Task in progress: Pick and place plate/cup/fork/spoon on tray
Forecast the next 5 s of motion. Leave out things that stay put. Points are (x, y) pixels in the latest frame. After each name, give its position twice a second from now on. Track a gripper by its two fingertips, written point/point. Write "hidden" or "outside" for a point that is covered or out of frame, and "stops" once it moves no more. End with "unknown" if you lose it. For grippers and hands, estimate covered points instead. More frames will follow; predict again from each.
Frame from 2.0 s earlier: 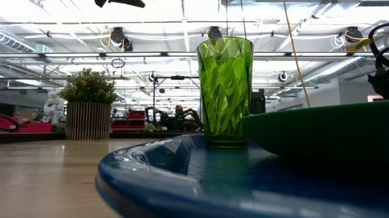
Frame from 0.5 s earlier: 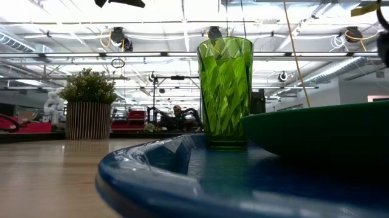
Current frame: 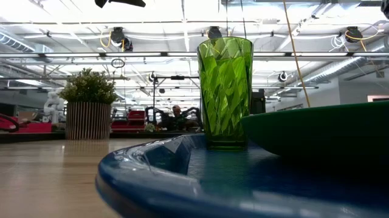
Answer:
robot's left gripper: (145, 4)/outside (145, 4)/outside (146, 4)/outside (146, 3)/outside (146, 3)/outside (146, 3)/outside (146, 3)/outside (146, 2)/outside (146, 5)/outside (145, 10)/(153, 0) (160, 29)/(163, 25)

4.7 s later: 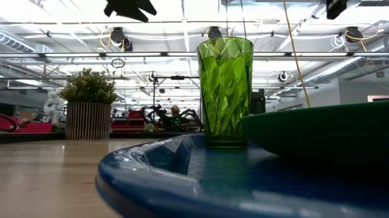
robot's left gripper: (147, 19)/(155, 12) (165, 34)/(165, 34) (165, 35)/(165, 34) (165, 35)/(166, 33) (164, 37)/(165, 36) (164, 38)/(164, 36) (164, 38)/(164, 36) (162, 41)/(163, 40) (162, 42)/(163, 41) (160, 43)/(161, 42) (160, 49)/(161, 48)
robot's right gripper: outside outside (278, 28)/(278, 28) (282, 36)/(282, 36) (288, 41)/(288, 41) (292, 47)/(292, 47) (296, 57)/(296, 57) (298, 64)/(298, 64) (303, 59)/(303, 59) (304, 58)/(304, 58) (303, 43)/(303, 43)

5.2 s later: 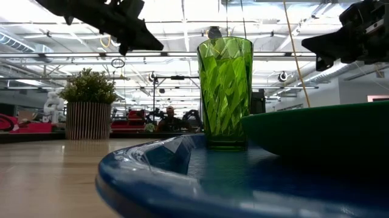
robot's left gripper: (163, 47)/(163, 46) (152, 61)/(152, 61) (122, 76)/(122, 76) (102, 92)/(102, 92) (87, 89)/(87, 89) (88, 86)/(88, 86) (98, 64)/(98, 64) (95, 48)/(95, 48) (92, 48)/(92, 48) (92, 50)/(91, 49) (92, 47)/(91, 45)

